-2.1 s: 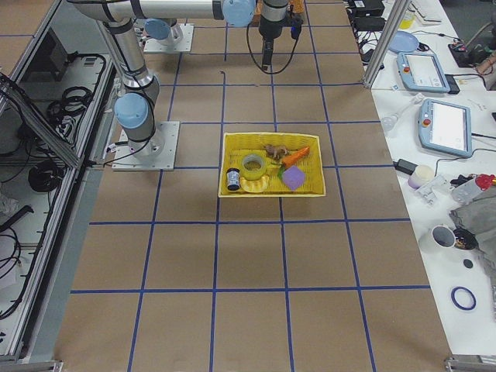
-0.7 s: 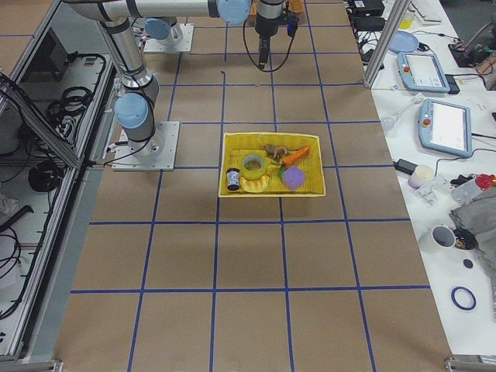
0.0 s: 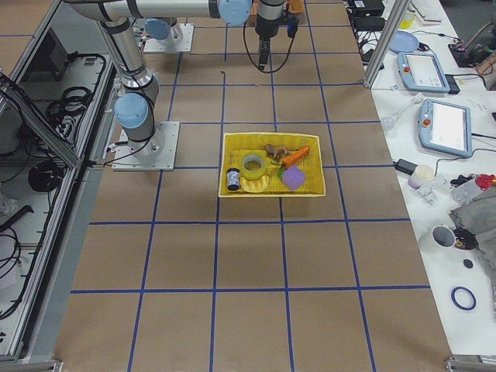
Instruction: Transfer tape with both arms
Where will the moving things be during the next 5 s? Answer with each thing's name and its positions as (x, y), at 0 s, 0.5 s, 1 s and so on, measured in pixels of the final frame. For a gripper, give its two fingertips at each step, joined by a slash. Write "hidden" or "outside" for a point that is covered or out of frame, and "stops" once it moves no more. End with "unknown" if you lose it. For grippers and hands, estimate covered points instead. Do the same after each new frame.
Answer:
right gripper: (262, 69)/(263, 63) (264, 78)/(264, 72) (265, 87)/(266, 81) (260, 115)/(261, 109) (250, 148)/(253, 142) (243, 160)/(247, 153) (248, 160)/(250, 154) (252, 161)/(254, 155) (254, 162)/(256, 157) (253, 165)/(255, 162) (255, 161)/(256, 158)

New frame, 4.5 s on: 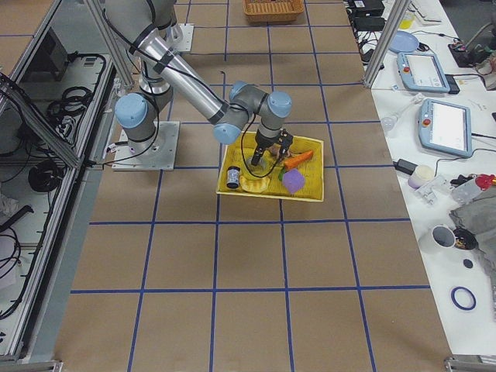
yellow tape roll: (257, 167) (257, 164) (258, 154) (257, 123) (255, 91) (253, 78) (250, 75) (247, 73) stops
right gripper: (253, 165)/(255, 162) (255, 161)/(256, 158) (257, 150)/(258, 147) (258, 118)/(258, 115) (259, 86)/(259, 84) (259, 73)/(260, 70) (260, 72)/(260, 68) (261, 71)/(261, 66) (263, 72)/(263, 67) (265, 75)/(265, 69) (267, 77)/(267, 71)

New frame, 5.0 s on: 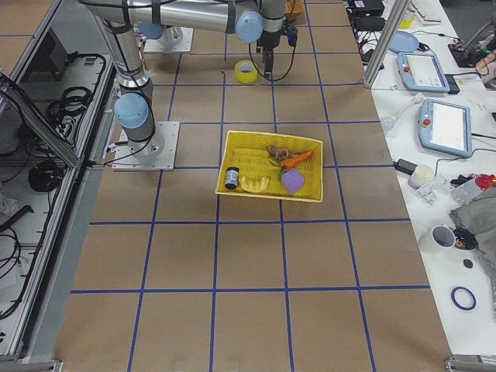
left gripper: (258, 53)/(258, 48) (252, 63)/(252, 59) (247, 71)/(247, 67) outside outside outside outside outside outside outside outside

